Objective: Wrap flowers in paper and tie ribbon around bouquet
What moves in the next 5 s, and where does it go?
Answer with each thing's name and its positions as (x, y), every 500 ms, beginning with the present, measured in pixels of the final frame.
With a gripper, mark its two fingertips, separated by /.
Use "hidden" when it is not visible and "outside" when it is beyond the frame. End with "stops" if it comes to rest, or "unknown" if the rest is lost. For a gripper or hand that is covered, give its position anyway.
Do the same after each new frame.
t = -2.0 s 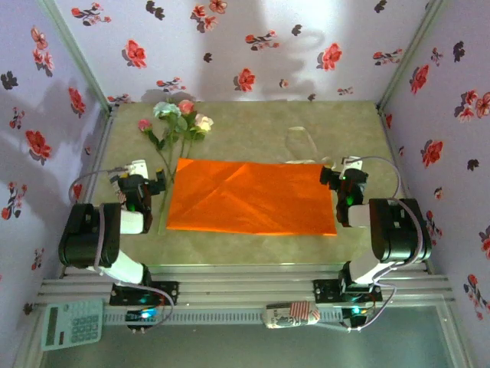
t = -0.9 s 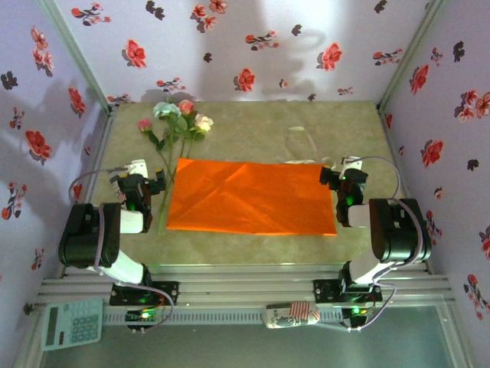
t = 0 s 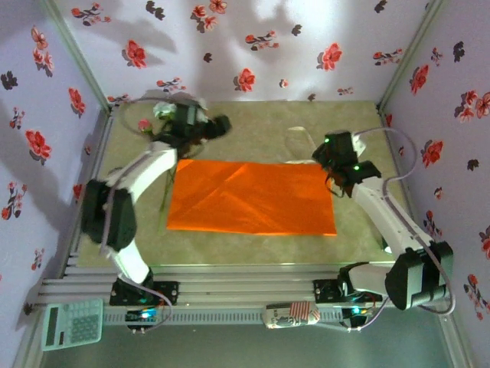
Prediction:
orange wrapping paper: (252, 198) (248, 195) (237, 182) (237, 182) (237, 181) (237, 179) (237, 177) (245, 172) (253, 166) (252, 176) (250, 180)
cream ribbon: (308, 152) (305, 149) (299, 138) (299, 138) (299, 137) (297, 136) (297, 136) hidden hidden (289, 138) (289, 138)
robot's left gripper: (212, 127)/(227, 122) (247, 181)/(249, 180) (234, 169)/(234, 169) (234, 169)/(234, 169) (233, 167)/(237, 163) (231, 176)/(232, 176) (229, 176)/(233, 174) (217, 178)/(224, 175) (238, 196)/(242, 193) (252, 182)/(258, 177) (243, 169)/(246, 167)
robot's right gripper: (324, 152)/(337, 165) (311, 201)/(325, 219) (301, 203)/(311, 220) (302, 207)/(306, 213) (310, 190)/(311, 191) (314, 184)/(321, 195) (316, 181)/(316, 182) (314, 125)/(315, 125) (308, 112)/(309, 112) (297, 120)/(307, 131) (316, 130)/(326, 142)

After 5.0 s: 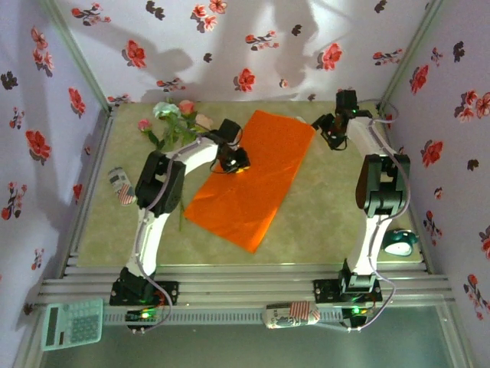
orange wrapping paper: (250, 180) (233, 186) (233, 185) (237, 177) (242, 169) (243, 167) (243, 167) (241, 168) (240, 170) (241, 170) (246, 166)
cream ribbon: (289, 138) (289, 145) (289, 149) (303, 153) (317, 156) (320, 157) stops
robot's left gripper: (243, 169)/(246, 167) (222, 176)/(222, 176) (222, 175)/(222, 175) (231, 161)/(231, 161) (234, 159)/(234, 159) (225, 153)/(228, 148) (190, 188)/(191, 187) (173, 187)/(174, 185) (178, 196)/(179, 195) (194, 205)/(194, 205) (216, 200)/(216, 200)
robot's right gripper: (316, 129)/(326, 142) (296, 142)/(305, 152) (291, 156)/(292, 157) (341, 171)/(342, 172) (282, 165)/(297, 172) (228, 211)/(246, 203) (197, 226)/(212, 211) (193, 221)/(204, 212) (202, 211)/(202, 211) (219, 194)/(220, 194) (285, 179)/(285, 179)

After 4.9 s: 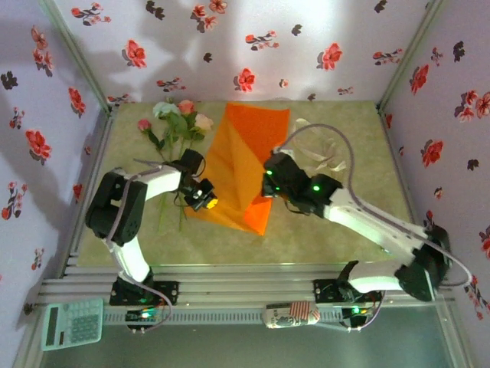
orange wrapping paper: (242, 169) (264, 157) (266, 162) (268, 167) (269, 178) (265, 184) (265, 185) (274, 191) stops
cream ribbon: (321, 157) (321, 157) hidden hidden hidden (329, 150) (329, 150) (332, 153) stops
cream white rose: (189, 159) (189, 159) (189, 158) (188, 158) (186, 152) (185, 150) stops
robot's left gripper: (214, 203)/(214, 203) (215, 184)/(215, 184) (202, 175)/(202, 175) (238, 187)/(238, 187) (224, 183)/(224, 183) (212, 187)/(215, 184) (173, 163)/(180, 155) (169, 160)/(177, 154) (181, 147)/(191, 145) (182, 144)/(192, 143) (186, 145)/(192, 145)
robot's right gripper: (269, 178)/(270, 178) (322, 216)/(323, 216) (314, 189)/(331, 193) (283, 177)/(291, 179) (275, 194)/(283, 195) (270, 195)/(281, 196) (268, 196)/(278, 197) (287, 204)/(296, 207) (280, 200)/(289, 203) stops

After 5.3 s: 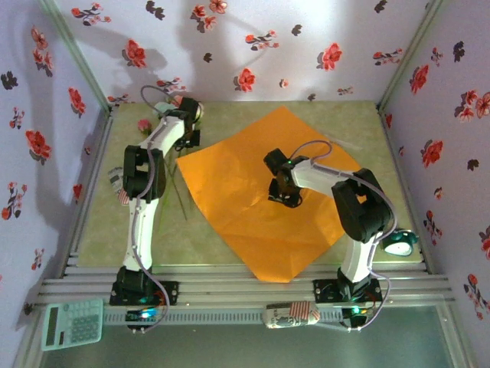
orange wrapping paper: (276, 192) (276, 193) (276, 194) (276, 195) (276, 195) (275, 195) (268, 194) (261, 193) stops
cream ribbon: (334, 155) (334, 155) (334, 155) (334, 155) (334, 155) (334, 155) (329, 154) (325, 153) stops
cream white rose: (182, 148) (193, 124) (241, 135) (280, 146) (290, 153) (287, 157) (279, 155) (271, 154) stops
robot's left gripper: (186, 144)/(186, 144) (167, 113)/(167, 113) (232, 117)/(232, 117) (283, 142)/(283, 142) (283, 149)/(292, 144) (266, 164)/(272, 160) (239, 169)/(243, 166) (214, 141)/(221, 136) (170, 150)/(176, 148) (165, 153)/(174, 152) (163, 149)/(173, 148)
robot's right gripper: (275, 201)/(284, 204) (268, 194)/(279, 199) (302, 171)/(313, 178) (315, 185)/(325, 193) (313, 188)/(323, 196) (312, 187)/(323, 195) (299, 181)/(310, 187) (290, 184)/(300, 190) stops

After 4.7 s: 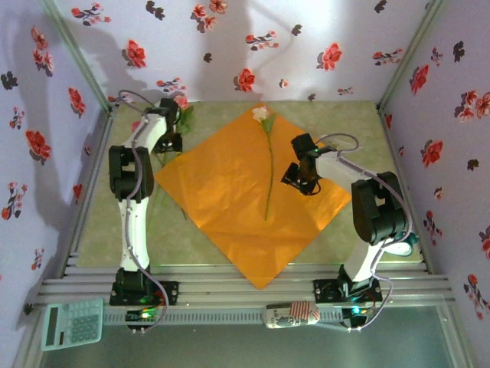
pale blue flower: (165, 152) (164, 151) (162, 145) (160, 139) (152, 106) (256, 143) (257, 145) stops
robot's left gripper: (164, 152)/(175, 152) (163, 149)/(172, 149) (167, 153)/(168, 153) (156, 140)/(156, 140) (167, 115)/(167, 115) (257, 136)/(257, 136) (256, 133)/(256, 133) (250, 146)/(261, 141) (177, 121)/(193, 114) (152, 158)/(166, 153) (158, 157)/(160, 156)
robot's right gripper: (287, 184)/(297, 190) (286, 184)/(297, 190) (286, 185)/(297, 191) (286, 185)/(296, 191) (287, 185)/(297, 191) (300, 178)/(309, 185) (300, 183)/(310, 190) (299, 183)/(309, 191) (298, 183)/(309, 190) (293, 179)/(304, 186) (293, 177)/(304, 184)

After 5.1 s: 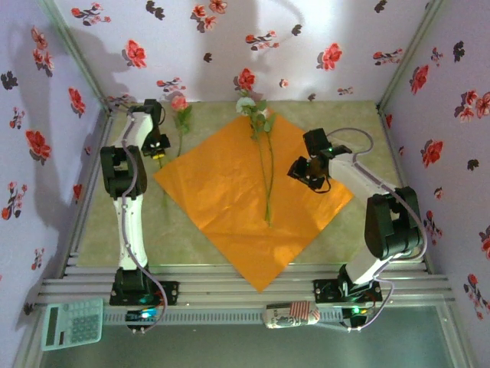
small deep pink rose: (159, 161) (150, 122) (180, 127) (219, 143) (251, 157) stops
salmon pink rose: (178, 143) (178, 143) (178, 143) (178, 143) (178, 143) (178, 143) (178, 143) (176, 143) (163, 124) (160, 104) (223, 134)
robot's left gripper: (158, 157)/(159, 157) (145, 125)/(145, 125) (217, 129)/(217, 129) (245, 143)/(245, 143) (245, 148)/(254, 142) (186, 129)/(201, 125) (171, 148)/(186, 148) (178, 145)/(181, 145) (154, 136)/(154, 136) (173, 107)/(173, 107) (243, 143)/(243, 143)
robot's right gripper: (293, 176)/(304, 183) (292, 175)/(304, 181) (291, 172)/(302, 179) (292, 173)/(303, 179) (292, 172)/(303, 179) (287, 165)/(297, 172) (284, 159)/(295, 167) (280, 148)/(290, 156) (279, 139)/(287, 148) (288, 133)/(296, 143) (297, 138)/(305, 148)

